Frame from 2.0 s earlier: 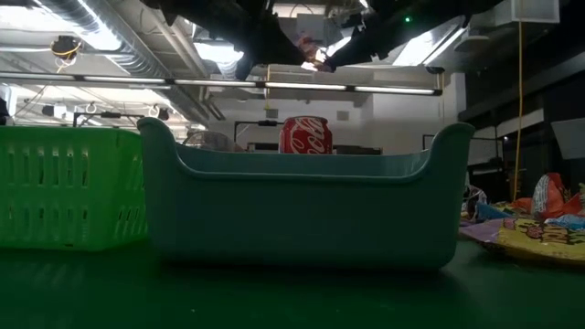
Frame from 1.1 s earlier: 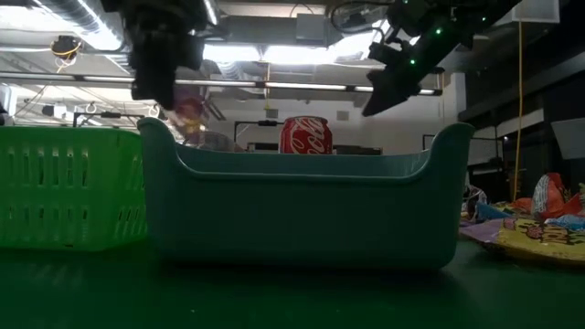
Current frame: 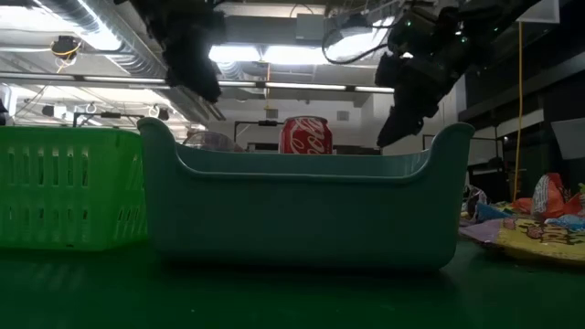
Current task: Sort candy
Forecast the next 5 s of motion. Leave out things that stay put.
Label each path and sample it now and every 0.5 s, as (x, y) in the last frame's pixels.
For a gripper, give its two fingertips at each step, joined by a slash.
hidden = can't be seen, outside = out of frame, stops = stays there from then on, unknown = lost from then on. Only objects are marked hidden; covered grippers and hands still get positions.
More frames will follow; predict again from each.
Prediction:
small yellow candy packet: hidden hidden hidden hidden hidden hidden hidden hidden (380, 140) (336, 130) (280, 118)
robot's left gripper: (215, 100)/(218, 94) (223, 93)/(224, 86) (224, 90)/(225, 83) (224, 90)/(225, 83) (224, 90)/(225, 83) (224, 90)/(225, 83) (224, 90)/(225, 83) (224, 90)/(225, 83) (219, 86)/(219, 79) (204, 89)/(203, 82) (218, 94)/(216, 85)
robot's right gripper: (382, 131)/(380, 138) (388, 128)/(383, 132) (393, 172)/(388, 172) (391, 203)/(386, 199) (384, 226)/(379, 219) (383, 224)/(383, 224) (397, 211)/(396, 211) (413, 188)/(413, 188) (408, 140)/(408, 140) (347, 97)/(347, 97) (269, 76)/(269, 76)

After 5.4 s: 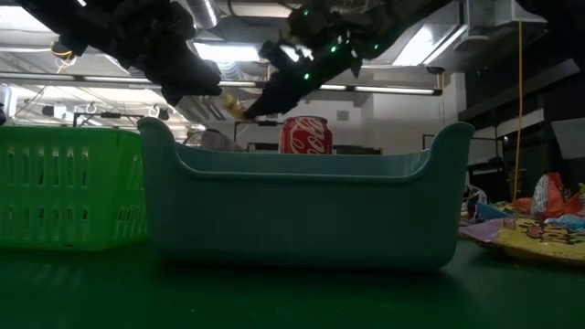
orange candy packet: hidden hidden hidden hidden hidden hidden hidden hidden hidden (339, 104) (248, 51)
robot's right gripper: (246, 108)/(247, 107) (245, 119)/(250, 116) (310, 80)/(310, 82) (397, 105)/(399, 111) (411, 179)/(415, 182) (398, 187)/(404, 188) (399, 215)/(405, 213) (403, 213)/(405, 213) (428, 172)/(428, 173) (348, 101)/(349, 105) (256, 54)/(254, 60)

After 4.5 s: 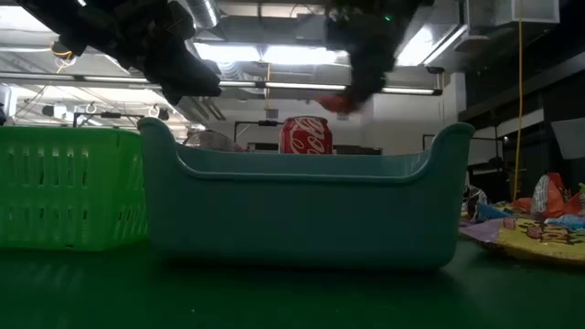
orange candy packet: (339, 104) (248, 51) hidden hidden hidden hidden hidden hidden hidden hidden hidden
orange and white candy packet: hidden hidden hidden hidden hidden hidden hidden hidden hidden (369, 141) (315, 59)
robot's left gripper: (220, 91)/(218, 82) (221, 91)/(219, 83) (222, 89)/(220, 81) (222, 89)/(220, 81) (221, 84)/(218, 75) (218, 78)/(214, 69) (217, 77)/(213, 67) (218, 77)/(213, 67) (223, 70)/(220, 60) (238, 41)/(234, 33) (247, 21)/(245, 20)
robot's right gripper: (348, 101)/(349, 105) (256, 54)/(254, 60) (227, 86)/(225, 91) (226, 74)/(224, 86) (319, 74)/(315, 79) (396, 151)/(391, 150) (418, 197)/(414, 195) (420, 211)/(417, 208) (418, 203)/(418, 202) (383, 136)/(383, 136) (320, 58)/(320, 61)

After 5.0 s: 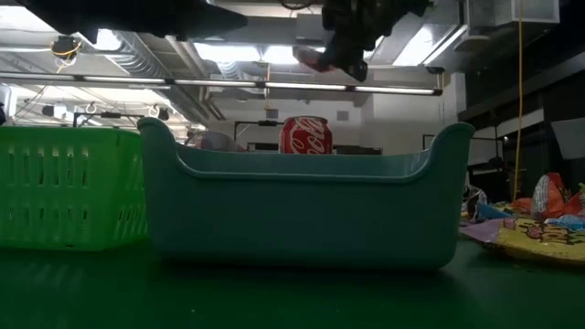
orange and white candy packet: (315, 59) (308, 35) (301, 22) (294, 17) (290, 11) (286, 12) (252, 57) (180, 121) (172, 131) hidden hidden
robot's left gripper: (247, 21)/(245, 20) (260, 27)/(258, 28) (273, 12)/(270, 14) (286, 12)/(282, 14) (285, 14)/(283, 14) (285, 14)/(284, 14) (250, 61)/(248, 60) (182, 130)/(179, 127) (181, 141)/(175, 135) (182, 140)/(176, 133) (186, 137)/(180, 130)
robot's right gripper: (320, 58)/(320, 61) (315, 30)/(315, 34) (314, 10)/(316, 15) outside/(302, 3) outside/(302, 5) outside/(303, 13) (349, 16)/(351, 45) (402, 100)/(399, 111) (416, 165)/(411, 172) (420, 195)/(413, 200) (436, 223)/(423, 221)

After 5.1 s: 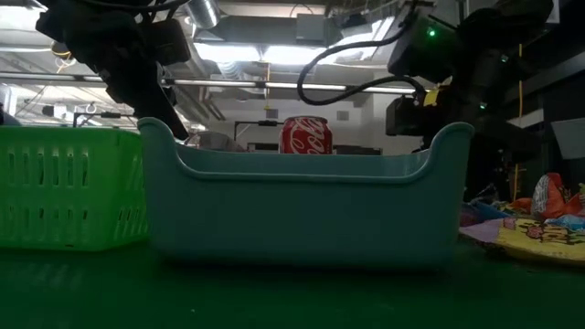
purple and pink candy packet: (464, 211) (462, 209) (441, 185) (392, 131) (333, 72) (258, 61) (230, 95) (222, 117) hidden hidden hidden
robot's left gripper: (186, 137)/(180, 130) (205, 119)/(201, 111) (221, 65)/(215, 55) (182, 40)/(173, 30) (178, 41)/(167, 33) (178, 42)/(168, 34) (180, 46)/(172, 39) stops
robot's right gripper: (435, 223)/(424, 221) (427, 219)/(425, 219) (435, 191)/(435, 191) (413, 122)/(413, 122) (331, 66)/(331, 66) (259, 55)/(259, 55) (228, 89)/(228, 89) (223, 100)/(223, 100) (231, 91)/(235, 91) (317, 64)/(317, 67) (376, 134)/(371, 134)

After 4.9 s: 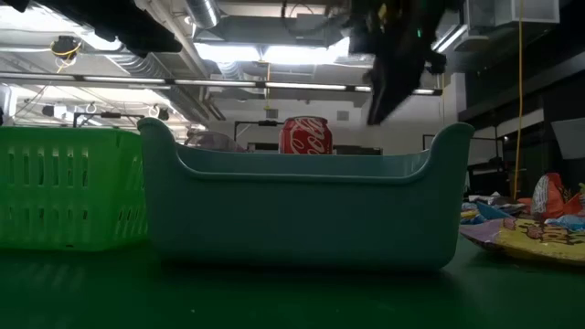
orange candy packet: hidden hidden hidden hidden hidden (359, 118) (303, 70) (241, 52) (208, 71) hidden hidden
robot's left gripper: (180, 46)/(172, 39) (180, 46)/(172, 39) (180, 46)/(172, 39) (180, 46)/(172, 39) (180, 46)/(172, 39) (179, 45)/(170, 36) (182, 44)/(175, 33) (187, 44)/(178, 31) (179, 29)/(165, 13) stops
robot's right gripper: (376, 117)/(371, 118) (369, 166)/(365, 163) (368, 187)/(365, 183) (365, 210)/(362, 204) (364, 202)/(363, 200) (389, 153)/(387, 153) (304, 55)/(303, 57) (248, 47)/(247, 49) (218, 58)/(219, 62) (284, 70)/(281, 79) (444, 116)/(423, 124)

